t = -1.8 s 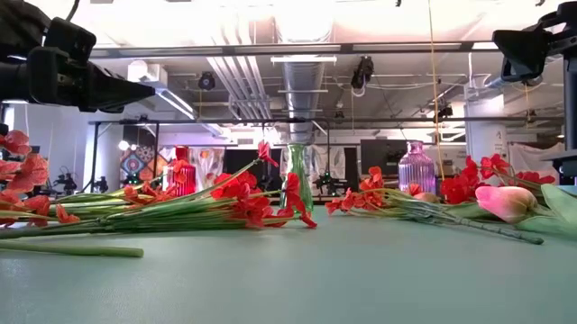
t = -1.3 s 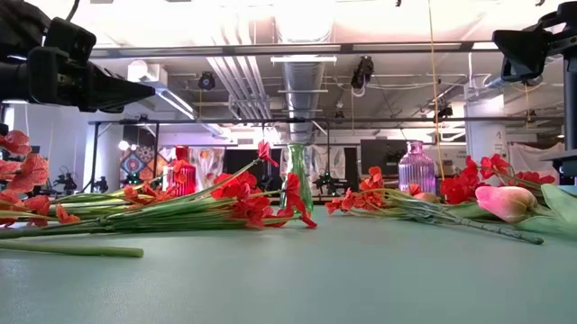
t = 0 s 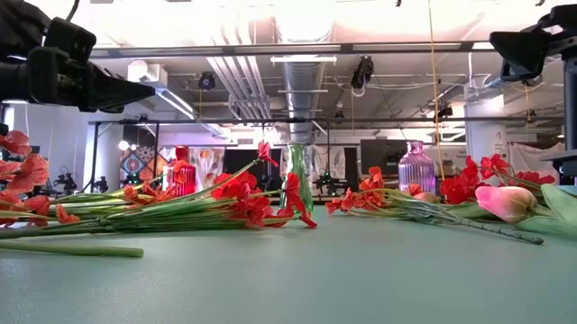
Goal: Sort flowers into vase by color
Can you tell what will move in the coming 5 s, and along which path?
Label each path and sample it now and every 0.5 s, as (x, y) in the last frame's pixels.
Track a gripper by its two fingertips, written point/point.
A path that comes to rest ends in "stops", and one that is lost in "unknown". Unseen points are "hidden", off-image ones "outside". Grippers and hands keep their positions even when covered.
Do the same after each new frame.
small orange-red flower bunch: (408, 204) (408, 204) (408, 204) (408, 204) (408, 204) (408, 204) (408, 205) (408, 206) (394, 187) (370, 155) (347, 122)
robot's left gripper: (153, 92)/(153, 92) (153, 92)/(153, 92) (154, 66)/(154, 66) (158, 67)/(158, 67) (166, 79)/(166, 79) (175, 66)/(175, 66) (178, 51)/(178, 51) (180, 58)/(180, 58) (181, 60)/(181, 60) (182, 64)/(182, 64) (183, 66)/(183, 66)
robot's right gripper: (557, 32)/(494, 51) (523, 25)/(483, 72) (498, 9)/(472, 64) (449, 39)/(449, 84) (428, 79)/(451, 113) (416, 135)/(449, 159) (403, 167)/(438, 184) (384, 208)/(419, 205) (397, 221)/(411, 218) (393, 210)/(394, 209) (334, 123)/(336, 124)

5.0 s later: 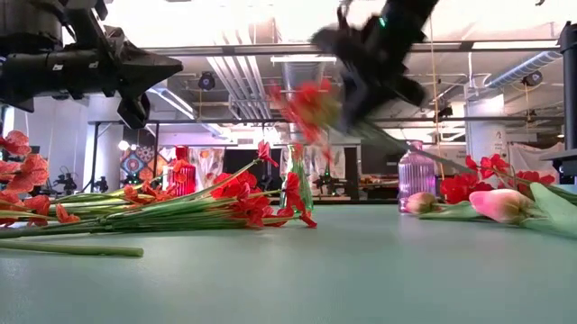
small orange-red flower bunch: (347, 122) (337, 103) (326, 84) (316, 65) (305, 68) (301, 97) (302, 110) stops
robot's left gripper: (183, 66)/(183, 66) (184, 70)/(184, 70) (187, 77)/(187, 77) (187, 78)/(187, 78) (187, 78)/(187, 78) (187, 78)/(187, 78) (188, 80)/(188, 80) (189, 81)/(189, 81) (210, 98)/(210, 98) (154, 97)/(154, 97) (125, 105)/(125, 105)
robot's right gripper: (334, 123)/(336, 124) (276, 42)/(277, 44) (312, 65)/(313, 66) (308, 77)/(309, 77) (300, 77)/(301, 78) (292, 86)/(301, 93) (296, 103)/(311, 115) (328, 112)/(344, 124) (362, 118)/(380, 134) (384, 107)/(401, 133) (403, 98)/(418, 130)

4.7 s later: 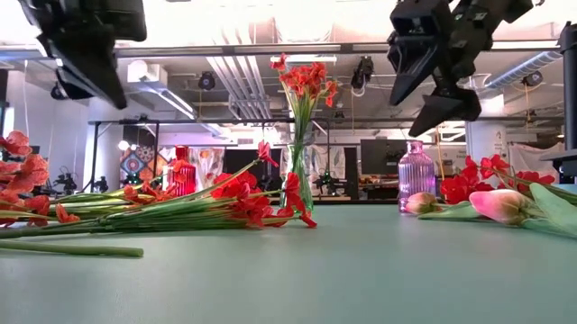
red flower bunch with grassy leaves: (198, 208) (198, 208) (198, 208) (198, 208) (198, 208) (198, 210) (242, 129) (285, 48) (301, 24) (340, 25) (378, 25)
robot's left gripper: (121, 105)/(121, 105) (146, 107)/(146, 107) (165, 153)/(168, 140) (170, 193)/(176, 194) (173, 213)/(178, 223) (178, 226)/(180, 229) (207, 198)/(207, 198) (293, 69)/(293, 69) outside outside (386, 6)/(386, 6)
robot's right gripper: (393, 105)/(411, 134) (409, 95)/(422, 128) (422, 89)/(429, 125) (450, 80)/(453, 120) (501, 50)/(496, 101) outside/(506, 22) outside outside outside outside outside

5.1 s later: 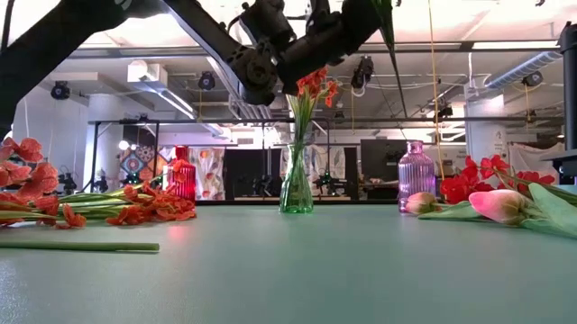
red flower bunch with grassy leaves: (386, 25) (379, 30) (390, 34) (392, 40) (394, 45) (396, 56) (406, 75) (409, 90) (412, 99) (409, 98) (405, 97)
robot's left gripper: (387, 7)/(387, 7) (379, 16)/(379, 16) (389, 25)/(389, 25) (393, 35)/(393, 35) (396, 42)/(398, 41) (395, 59)/(407, 54) (389, 63)/(417, 55) (393, 66)/(422, 58) (401, 55)/(430, 45) (384, 49)/(410, 42) (369, 8)/outside

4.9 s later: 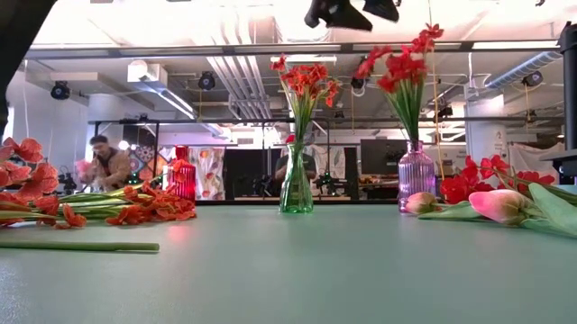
coral-red flower bunch: (27, 190) (27, 190) (27, 190) (27, 190) (27, 190) (27, 190) (27, 191) (27, 192) (27, 193) (38, 176) (101, 52)
thick green flower stem: (79, 246) (79, 246) (79, 246) (79, 246) (79, 246) (79, 246) (82, 246) (87, 246) (91, 247) stops
robot's left gripper: (373, 21)/(396, 11) outside outside outside outside outside outside outside outside outside outside
robot's right gripper: outside outside outside outside outside outside/(499, 8) outside/(505, 19) stops

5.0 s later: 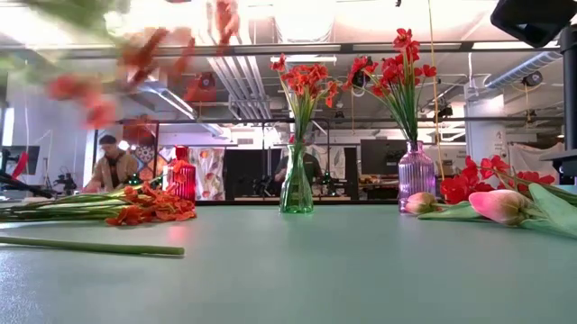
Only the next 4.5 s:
coral-red flower bunch: (101, 52) hidden hidden hidden hidden (222, 16) (201, 27) (194, 26) (204, 28) (217, 31)
robot's right gripper: outside/(500, 18) outside/(497, 11) outside/(502, 1) outside outside outside outside outside outside outside

